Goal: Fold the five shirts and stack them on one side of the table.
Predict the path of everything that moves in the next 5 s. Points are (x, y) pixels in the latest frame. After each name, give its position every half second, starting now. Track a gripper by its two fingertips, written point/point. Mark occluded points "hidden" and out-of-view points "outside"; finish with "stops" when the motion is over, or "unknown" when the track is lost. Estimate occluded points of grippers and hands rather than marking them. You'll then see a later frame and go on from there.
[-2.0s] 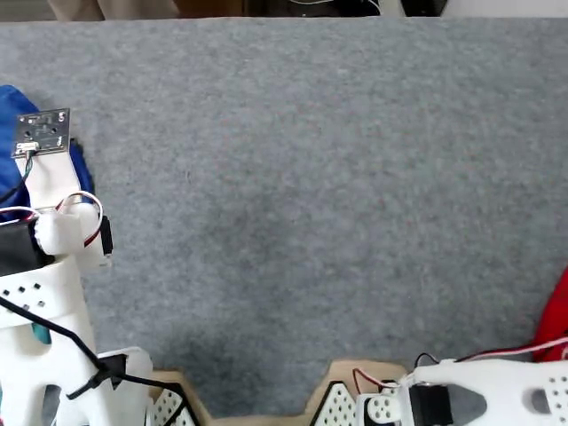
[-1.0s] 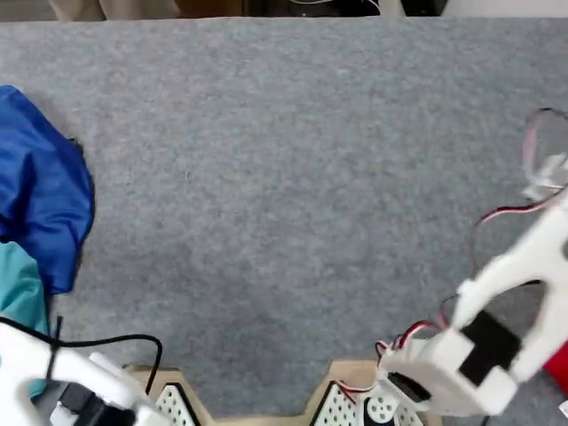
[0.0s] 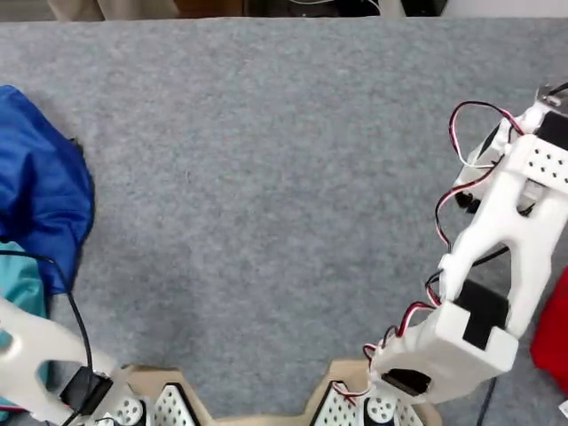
blue T-shirt: (37, 188) (37, 188) (43, 176) (104, 182) (223, 230) (270, 271) (270, 272) (269, 272) (269, 270) (277, 266) (298, 261)
left gripper: outside outside outside (134, 176)/(143, 176) (270, 233)/(290, 240) (240, 269)/(277, 276) (109, 288)/(144, 284) (4, 305)/(35, 291) (1, 314)/(23, 301) (0, 320)/(18, 308) (0, 323)/(22, 311)
right gripper: (469, 208)/(524, 212) (469, 208)/(524, 210) (470, 213)/(525, 215) (477, 220)/(528, 224) (486, 225)/(532, 233) (438, 233)/(482, 234) (322, 250)/(360, 238) (229, 260)/(260, 239) (230, 240)/(248, 228) (274, 222)/(284, 217) (381, 206)/(390, 205)

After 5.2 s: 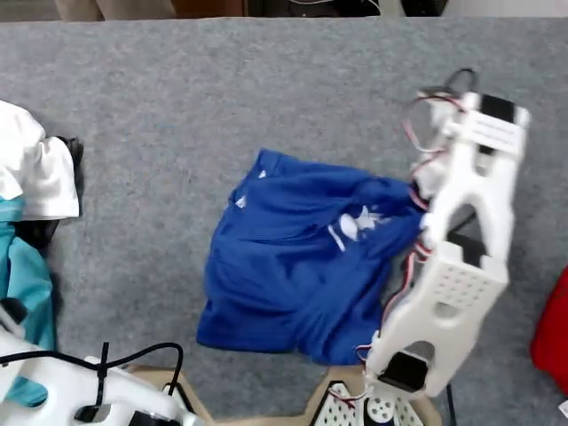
blue T-shirt: (306, 259) (348, 254) (355, 251) (355, 250) (355, 249) (346, 234) (343, 214) (359, 207) (371, 209) stops
left gripper: (0, 324)/(24, 312) (39, 323)/(72, 307) (68, 308)/(99, 298) (55, 316)/(86, 304) (42, 323)/(73, 310) (37, 327)/(68, 313) (38, 328)/(70, 314) (39, 328)/(71, 314) (39, 328)/(71, 314) (40, 327)/(73, 313) (43, 324)/(77, 309)
right gripper: (423, 200)/(433, 200) (496, 209)/(508, 213) (474, 216)/(494, 221) (377, 233)/(393, 233) (280, 250)/(292, 246) (245, 216)/(255, 211) (277, 160)/(288, 157) (346, 145)/(356, 144) (395, 145)/(411, 144) (392, 128)/(417, 127) (348, 130)/(373, 128)

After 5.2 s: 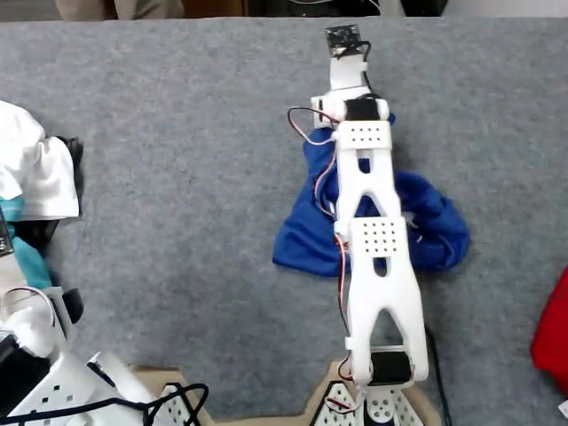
left gripper: (44, 322)/(78, 307) (55, 285)/(96, 269) (66, 248)/(114, 230) (77, 210)/(131, 192) (160, 203)/(210, 199) (243, 197)/(289, 205) (272, 195)/(309, 201) (286, 195)/(315, 200) (292, 197)/(318, 203) stops
right gripper: (330, 131)/(355, 129) (334, 134)/(358, 132) (337, 137)/(361, 135) (341, 140)/(364, 138) (369, 120)/(393, 121) (398, 100)/(423, 104) (408, 94)/(433, 100) stops

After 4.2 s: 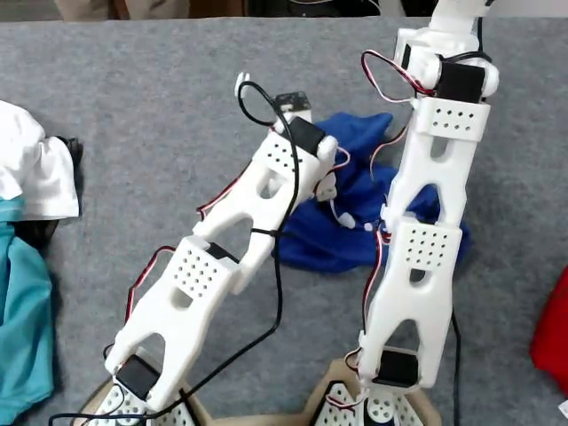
blue T-shirt: (371, 204) (371, 204) (371, 204) (370, 204) (369, 203) (368, 203) (367, 202) (356, 190) (329, 177) (305, 181) (280, 186)
left gripper: (293, 199)/(319, 204) (293, 198)/(318, 203) (293, 197)/(318, 202) (294, 199)/(316, 203) (297, 202)/(312, 206) (298, 203)/(310, 206) (299, 198)/(309, 201) (285, 168)/(295, 171) (252, 154)/(262, 157) (226, 205)/(236, 209) (200, 257)/(209, 261)
right gripper: (410, 93)/(435, 99) (410, 93)/(435, 99) (410, 93)/(435, 99) (410, 93)/(435, 99) (410, 93)/(435, 99) (410, 93)/(435, 99) (411, 93)/(436, 99) (416, 94)/(441, 100) (420, 103)/(447, 109) (415, 125)/(446, 129) (410, 147)/(444, 150)

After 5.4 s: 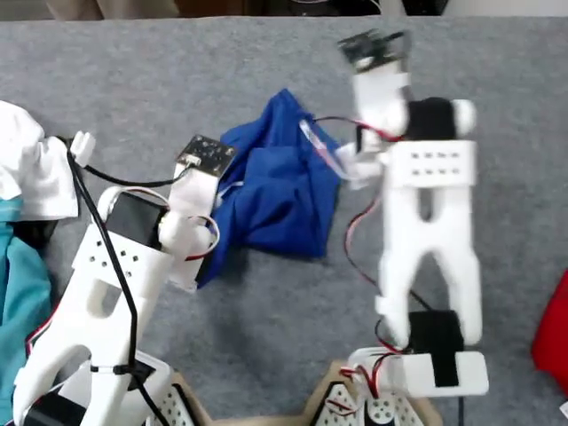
blue T-shirt: (271, 188) (254, 204) (254, 206) (257, 209) (261, 215) (271, 231) (274, 233) stops
left gripper: (189, 279)/(199, 282) (150, 275)/(183, 271) (149, 275)/(183, 272) (149, 275)/(183, 272) (149, 275)/(183, 272) (149, 275)/(183, 272) (132, 264)/(170, 259) (116, 257)/(156, 249) (121, 260)/(159, 254) (127, 263)/(162, 258) (129, 264)/(163, 260)
right gripper: (355, 188)/(390, 182) (307, 169)/(350, 155) (289, 172)/(311, 165) (313, 200)/(328, 195) (335, 233)/(345, 230) (351, 287)/(362, 284) (359, 262)/(382, 255) (347, 205)/(380, 196) (319, 174)/(348, 167) (295, 150)/(320, 144) (285, 141)/(307, 136)

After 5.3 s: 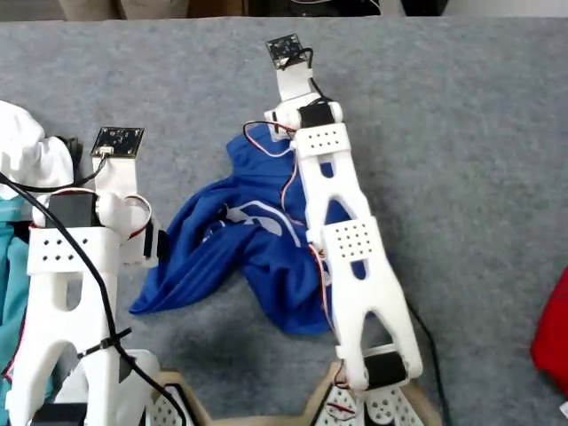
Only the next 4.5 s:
left gripper: (129, 264)/(163, 260) (129, 264)/(163, 260) (129, 263)/(164, 257) (130, 261)/(164, 254) (130, 259)/(165, 251) (129, 279)/(166, 270) (116, 287)/(157, 275) (105, 281)/(143, 267) (105, 282)/(135, 269) (108, 292)/(118, 286)
right gripper: (285, 142)/(306, 137) (284, 142)/(296, 139) (294, 135)/(305, 132) (305, 127)/(315, 125) (315, 120)/(325, 118) (318, 117)/(327, 115) stops

